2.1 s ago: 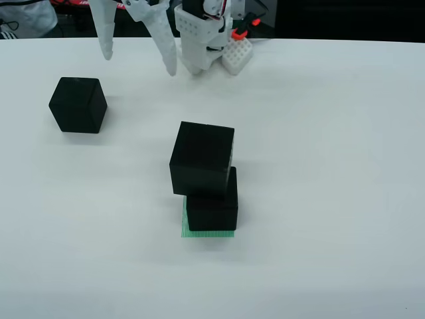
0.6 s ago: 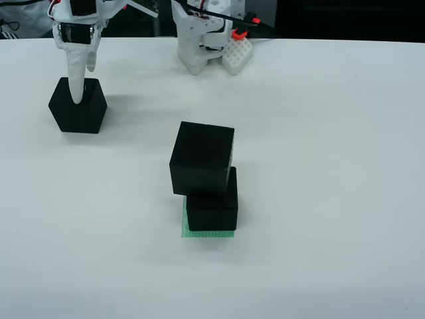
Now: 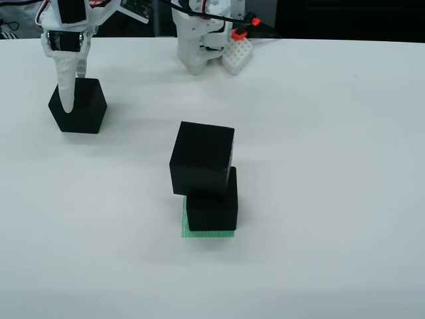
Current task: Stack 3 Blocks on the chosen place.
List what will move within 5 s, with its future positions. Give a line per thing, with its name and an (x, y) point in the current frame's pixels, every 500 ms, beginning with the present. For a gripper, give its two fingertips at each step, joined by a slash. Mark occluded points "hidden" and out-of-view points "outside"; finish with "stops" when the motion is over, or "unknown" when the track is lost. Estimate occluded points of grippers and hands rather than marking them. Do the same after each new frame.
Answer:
black cube: (78, 105) (81, 104) (82, 93) (84, 81) (128, 89) (208, 113) (219, 119) (208, 114) (200, 116) (196, 120) (191, 122)
white gripper: (81, 81)/(68, 112) (84, 94)/(81, 124) (85, 80)/(91, 109) (85, 64)/(101, 92) (121, 66)/(156, 93) (187, 85)/(251, 112) (197, 94)/(260, 120) (187, 89)/(247, 115) (181, 91)/(238, 119) (177, 95)/(231, 124) (173, 98)/(226, 127)

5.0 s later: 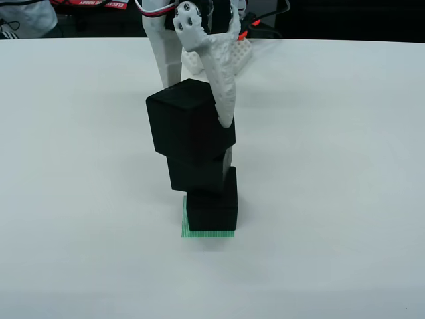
black cube: (191, 122) (191, 123) (192, 121) (192, 119) (193, 116) (193, 113) (207, 120) stops
white gripper: (173, 98)/(226, 127) (172, 99)/(226, 128) (173, 97)/(227, 127) (174, 95)/(228, 124) (174, 92)/(228, 120) (175, 89)/(229, 117) (176, 96)/(235, 118) (176, 88)/(234, 100) (175, 42)/(189, 42) (178, 55)/(184, 55) (181, 72)/(182, 75)

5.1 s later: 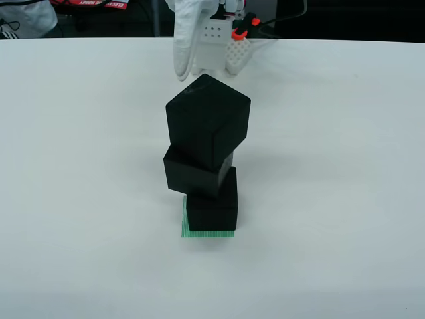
white gripper: (182, 77)/(181, 80) (183, 90)/(181, 94) (184, 101)/(182, 105) (187, 107)/(185, 111) (190, 112)/(188, 116) (191, 112)/(189, 117) (192, 113)/(190, 117) (193, 113)/(191, 118) (202, 114)/(200, 118) stops

